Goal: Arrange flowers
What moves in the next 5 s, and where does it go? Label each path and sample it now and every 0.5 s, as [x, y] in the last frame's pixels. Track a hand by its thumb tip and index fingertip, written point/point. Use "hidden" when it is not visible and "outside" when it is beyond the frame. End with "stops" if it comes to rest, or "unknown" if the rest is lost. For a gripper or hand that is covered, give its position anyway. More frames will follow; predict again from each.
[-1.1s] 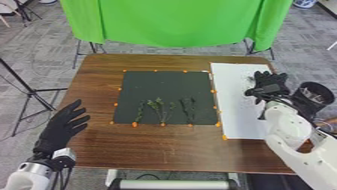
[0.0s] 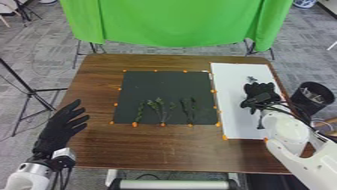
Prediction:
white flower: hidden hidden hidden hidden [125, 97] [125, 104] [126, 111] stops
left hand: [86, 125]/[88, 117] [87, 124]/[89, 116] [86, 122]/[89, 114] [84, 117]/[87, 109] [82, 112]/[85, 104] [85, 110]/[88, 102] [88, 108]/[92, 101] [89, 107]/[92, 99] [84, 116]/[87, 108] [83, 121]/[86, 113] [83, 123]/[87, 115]
right hand: [242, 106]/[246, 86] [242, 104]/[245, 85] [232, 102]/[233, 85] [178, 101]/[177, 87] [124, 99]/[122, 89] [123, 105]/[120, 94] [122, 111]/[119, 99] [121, 109]/[119, 90] [165, 86]/[170, 65] [225, 90]/[236, 69] [251, 98]/[261, 80]

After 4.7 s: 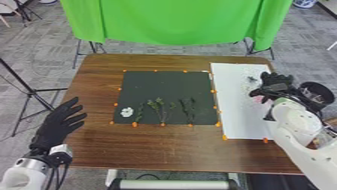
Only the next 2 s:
right hand: [250, 94]/[263, 74] [252, 100]/[260, 83] [254, 100]/[260, 84] [255, 97]/[261, 80] [256, 94]/[262, 78]

